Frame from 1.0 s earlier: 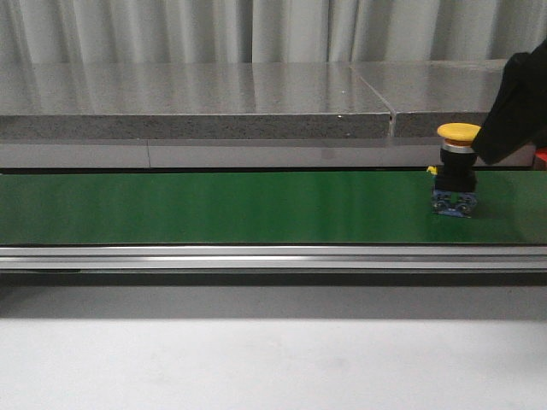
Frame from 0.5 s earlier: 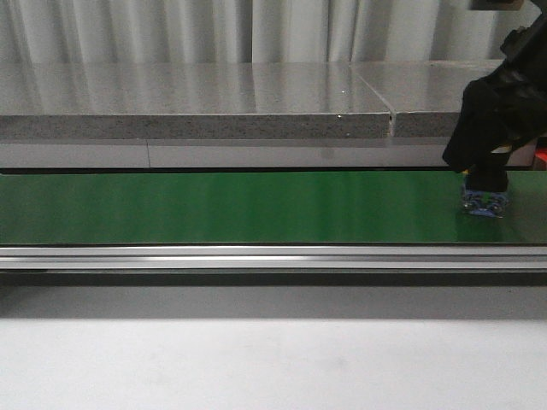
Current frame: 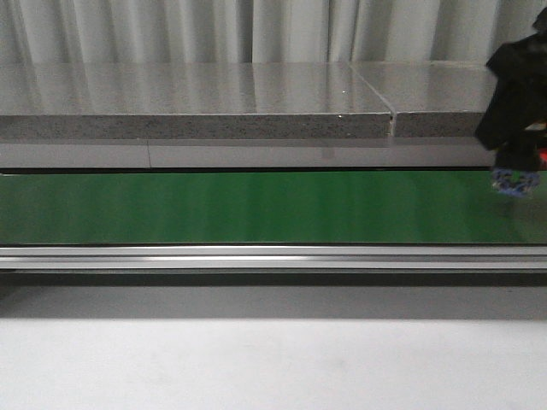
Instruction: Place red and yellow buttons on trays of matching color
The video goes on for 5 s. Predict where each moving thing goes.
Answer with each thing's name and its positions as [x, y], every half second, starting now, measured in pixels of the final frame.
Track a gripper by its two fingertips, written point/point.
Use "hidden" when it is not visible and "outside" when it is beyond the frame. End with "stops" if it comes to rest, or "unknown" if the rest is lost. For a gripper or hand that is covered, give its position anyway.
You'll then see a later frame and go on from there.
robot's right gripper: [506, 145]/[536, 143] outside outside outside outside outside outside outside outside outside outside

